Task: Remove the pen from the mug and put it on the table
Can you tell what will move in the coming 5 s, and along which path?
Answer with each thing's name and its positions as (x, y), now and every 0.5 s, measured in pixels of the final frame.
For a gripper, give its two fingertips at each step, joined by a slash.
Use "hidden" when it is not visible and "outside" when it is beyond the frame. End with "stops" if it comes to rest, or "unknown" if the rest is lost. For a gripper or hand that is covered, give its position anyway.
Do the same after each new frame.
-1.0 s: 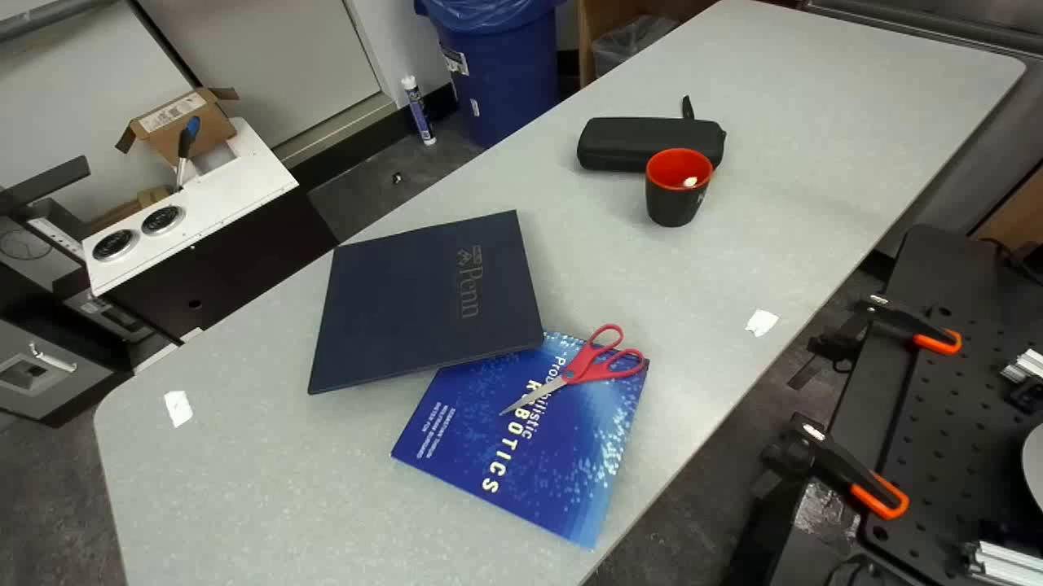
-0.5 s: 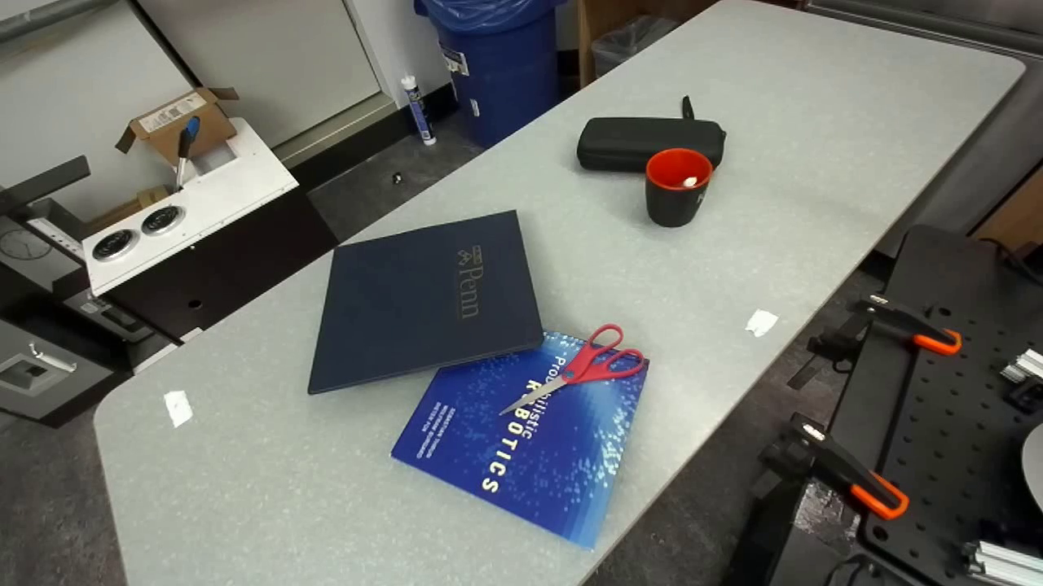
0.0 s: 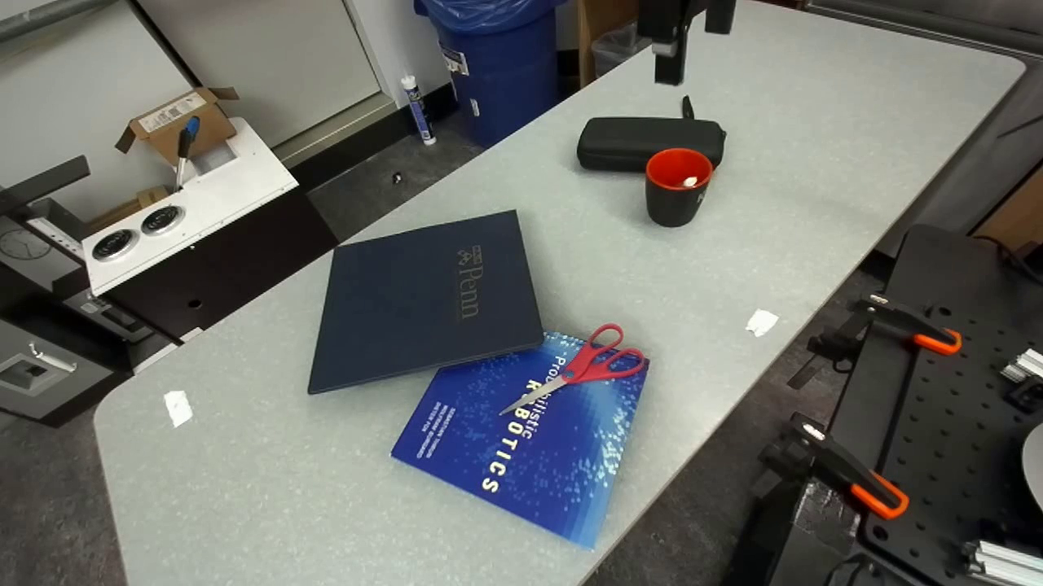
pen with white end: (681, 189) (681, 189) (681, 189) (681, 189) (681, 189) (681, 189) (673, 188) (669, 176) (662, 135) (617, 156) hidden
black robot gripper: (668, 81)/(717, 33) (675, 128)/(722, 81) (676, 148)/(725, 101) (670, 167)/(714, 125) (663, 186)/(703, 150) (658, 203)/(692, 173) (676, 190)/(681, 185) (673, 183)/(678, 178) (673, 140)/(678, 135) (627, 161)/(632, 156) (602, 206)/(607, 201)

